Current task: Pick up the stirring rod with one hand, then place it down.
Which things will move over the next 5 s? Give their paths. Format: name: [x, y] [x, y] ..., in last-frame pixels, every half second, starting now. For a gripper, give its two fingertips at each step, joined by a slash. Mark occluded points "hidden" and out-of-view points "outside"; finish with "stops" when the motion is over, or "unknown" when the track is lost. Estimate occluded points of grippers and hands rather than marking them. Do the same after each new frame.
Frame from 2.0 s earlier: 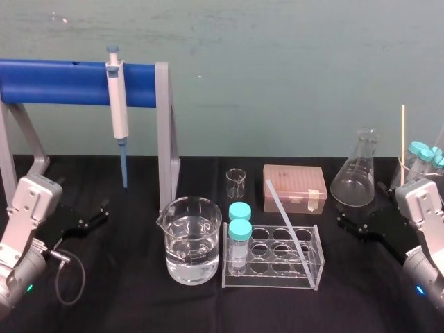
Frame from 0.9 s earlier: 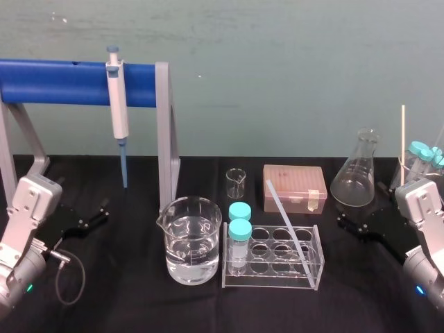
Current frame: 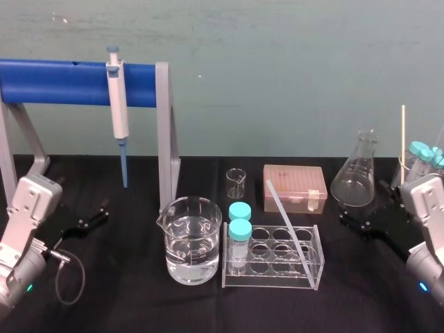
translucent white stirring rod: [291, 233] [291, 233] [291, 233] [291, 233] [291, 233] [291, 233] [291, 233] [291, 232] [293, 224] [296, 208] [307, 169]
robot's right gripper: [339, 206]/[377, 187] [329, 197]/[362, 181] [281, 216]/[307, 191] [262, 225]/[288, 199] [256, 223]/[282, 198] [257, 222]/[281, 199] [263, 216]/[276, 204] [271, 212]/[273, 209] [271, 198]/[274, 196] [280, 177]/[283, 174] [296, 141]/[299, 139]

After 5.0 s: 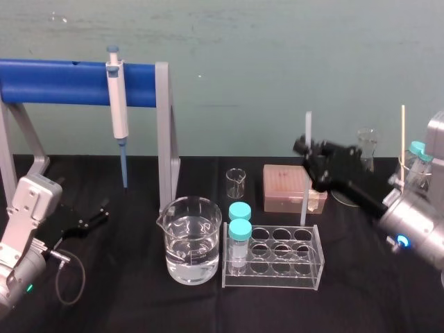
translucent white stirring rod: [307, 169] [314, 116] [312, 116] [310, 119] [310, 121] [310, 122] [309, 124] [308, 129] [308, 142] [311, 176] [313, 197]
robot's right gripper: [296, 141]/[299, 139] [304, 91]/[307, 89] [301, 92]/[305, 90] [300, 95]/[303, 92] [300, 97]/[303, 95] [299, 99]/[302, 97] [299, 99]/[302, 97] [298, 104]/[301, 102] [297, 117]/[300, 115] [299, 158]/[301, 156] [301, 172]/[303, 169]

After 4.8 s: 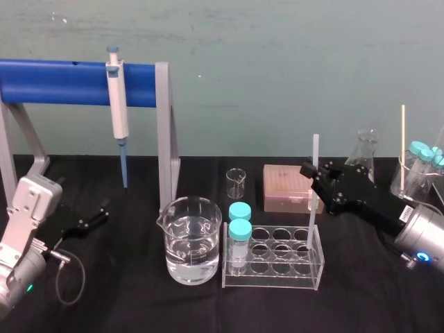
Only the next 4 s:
translucent white stirring rod: [314, 191] [310, 204] [305, 218] [302, 227] [298, 229] [294, 232] stops
robot's right gripper: [302, 168]/[304, 165] [297, 183]/[299, 181] [293, 197]/[295, 194] [288, 207]/[290, 205] [286, 208]/[291, 203] [279, 213]/[294, 196] [301, 176]/[333, 158] [325, 194]/[362, 184] [325, 195]/[362, 185]

